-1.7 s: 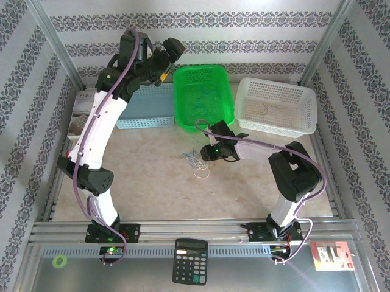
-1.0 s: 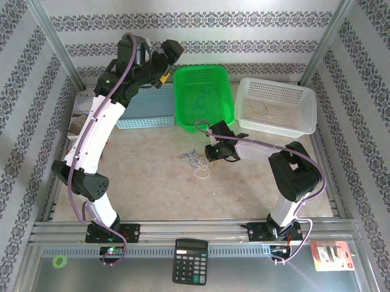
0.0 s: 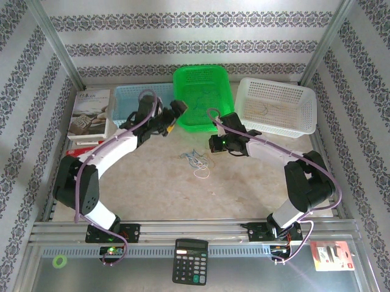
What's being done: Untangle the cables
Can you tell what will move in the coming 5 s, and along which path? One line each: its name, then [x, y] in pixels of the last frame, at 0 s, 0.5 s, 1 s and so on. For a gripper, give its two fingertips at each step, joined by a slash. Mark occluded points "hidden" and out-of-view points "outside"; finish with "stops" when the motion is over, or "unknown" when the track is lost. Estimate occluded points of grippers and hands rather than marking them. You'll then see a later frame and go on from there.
yellow cable: [214, 152] [213, 146] [211, 141] [207, 135] [200, 118] [247, 103] [266, 106] [265, 107] stops
robot's left gripper: [174, 123]/[186, 108] [181, 137]/[194, 132] [191, 138]/[202, 142] [201, 135]/[207, 137] [205, 136]/[208, 137] [203, 135]/[208, 137] [199, 131]/[211, 136] [195, 128]/[209, 131] [188, 130]/[204, 132] [179, 138]/[195, 134] [166, 141]/[181, 134]
robot's right gripper: [211, 144]/[211, 144] [209, 137]/[209, 137] [207, 129]/[207, 129] [201, 129]/[201, 129] [199, 111]/[199, 111] [245, 88]/[245, 89] [269, 89]/[270, 90] [265, 87]/[271, 92] [234, 100]/[241, 104] [207, 134]/[215, 134] [196, 154]/[204, 153]

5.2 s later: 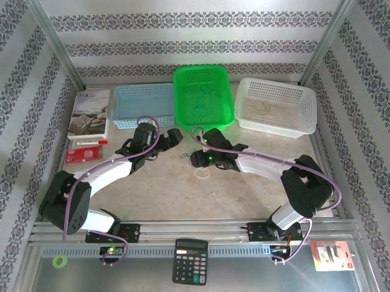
white cable: [200, 166] [200, 165] [201, 164] [201, 162] [200, 156] [200, 152] [200, 148] [199, 141] [206, 129] [215, 122] [212, 123]
thin white cable: [199, 161] [199, 161] [199, 161] [199, 161] [200, 160] [201, 157] [201, 155] [200, 152] stops
orange-yellow cable: [204, 160] [204, 162] [205, 163] [203, 164] [199, 162] [196, 159] [196, 158] [195, 158] stops
robot's left gripper: [165, 143]/[180, 135] [165, 143]/[180, 135] [165, 143]/[180, 135] [168, 144]/[183, 138] [173, 143]/[187, 144] [184, 148]/[196, 151] [193, 153]/[200, 156] [198, 155]/[198, 155] [195, 161]/[195, 161] [194, 165]/[194, 165] [193, 165]/[193, 165]
robot's right gripper: [193, 159]/[201, 157] [201, 157]/[202, 157] [204, 151]/[204, 151] [202, 147]/[202, 147] [199, 134]/[200, 134] [198, 135]/[198, 135] [196, 133]/[197, 133] [199, 125]/[199, 125] [217, 102]/[217, 103] [230, 92]/[230, 92] [228, 91]/[228, 91]

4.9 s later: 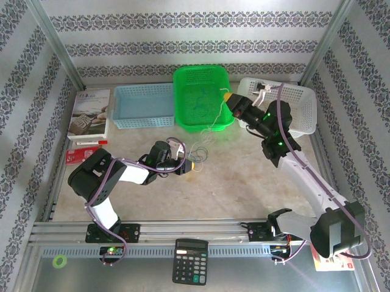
white cable: [213, 122] [208, 128] [207, 133] [200, 139] [200, 140] [201, 141] [201, 141] [201, 141] [200, 140] [199, 137] [197, 134]
thin white cable: [200, 150] [204, 153] [204, 155] [201, 159] [200, 160] [199, 161] [199, 160] stops
robot's left gripper: [194, 165]/[194, 165] [190, 162]/[197, 164] [186, 156]/[197, 161] [192, 132]/[201, 138] [197, 128]/[202, 132] [197, 126]/[204, 131] [198, 127]/[203, 131] [200, 126]/[202, 128] [201, 127]/[201, 127] [198, 125]/[198, 125] [198, 124]/[198, 124]
robot's right gripper: [226, 95]/[226, 95] [215, 102]/[215, 102] [208, 111]/[208, 111] [200, 117]/[200, 117] [196, 120]/[196, 120] [196, 121]/[196, 121] [196, 121]/[196, 121] [195, 121]/[195, 121] [196, 118]/[198, 118] [208, 127]/[213, 127] [198, 145]/[206, 145]

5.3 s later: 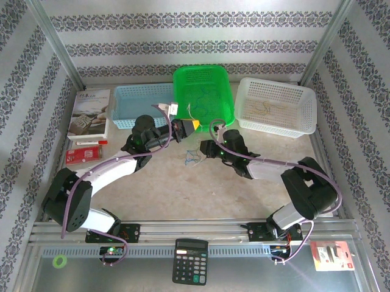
white cable: [196, 133] [198, 113] [189, 105] [168, 96] [148, 92] [153, 104] [158, 111] stops
robot's left gripper: [198, 122]/[198, 122] [195, 101]/[195, 101] [193, 98]/[193, 98] [162, 72]/[162, 72] [142, 66]/[142, 66] [144, 82]/[150, 80] [134, 76]/[151, 72] [141, 108]/[153, 100] [151, 130]/[163, 122] stops
robot's right gripper: [200, 144]/[203, 144] [207, 153]/[207, 153] [206, 153]/[213, 154] [210, 148]/[218, 148] [218, 146]/[227, 147] [221, 146]/[231, 147] [221, 147]/[231, 148] [203, 154]/[210, 153] [189, 161]/[195, 158] [191, 162]/[197, 159] [195, 163]/[196, 163]

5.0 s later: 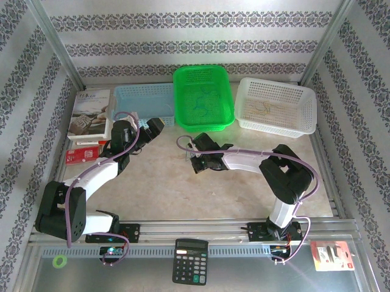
blue cable: [193, 156] [195, 155] [197, 154] [197, 151] [197, 146] [200, 136] [208, 114] [205, 117] [206, 116] [202, 108] [203, 100]
thin white cable: hidden hidden [200, 156] [200, 155] [202, 153] [204, 153] [204, 145] [203, 151] stops
orange-yellow cable: [190, 156] [191, 157] [193, 157] [194, 156] [195, 152] [196, 149] [200, 142] [196, 148] [199, 141] [194, 132] [191, 139]
robot's left gripper: [151, 132]/[163, 123] [156, 134]/[167, 125] [172, 137]/[181, 132] [187, 143]/[198, 147] [192, 138]/[204, 144] [198, 145]/[202, 146] [194, 154]/[198, 156] [191, 155]/[198, 157] [185, 146]/[195, 152] [193, 127]/[205, 135] [200, 135]/[203, 137]
robot's right gripper: [195, 163]/[196, 163] [198, 156]/[198, 156] [200, 148]/[200, 148] [201, 139]/[201, 139] [198, 133]/[198, 133] [198, 121]/[198, 121] [211, 86]/[211, 86] [212, 75]/[212, 75] [209, 85]/[209, 85] [200, 92]/[200, 92] [202, 77]/[202, 77]

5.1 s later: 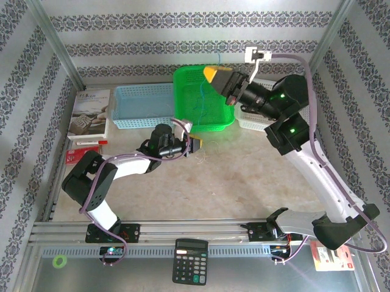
blue cable: [203, 99] [210, 82] [208, 70] [227, 48] [219, 61] [207, 82] [204, 94] [200, 106] stops
orange-yellow cable: [191, 140] [189, 148] [182, 159] [177, 171] [177, 169] [178, 166] [178, 165] [179, 164] [181, 161] [183, 157] [184, 155]
robot's left gripper: [199, 139]/[202, 141] [197, 148]/[199, 149] [197, 151]/[197, 151] [194, 156]/[194, 156] [195, 152]/[195, 152] [197, 149]/[197, 149] [197, 149]/[198, 149] [197, 148]/[198, 148] [197, 145]/[197, 145] [202, 139]/[202, 139] [202, 137]/[202, 137]
robot's right gripper: [205, 70]/[205, 70] [224, 37]/[224, 37] [228, 11]/[228, 11] outside [227, 1]/[227, 1] [206, 42]/[211, 44] [201, 80]/[210, 83] [201, 80]/[211, 81] [205, 102]/[212, 102] [194, 122]/[199, 121] [186, 126]/[190, 125]

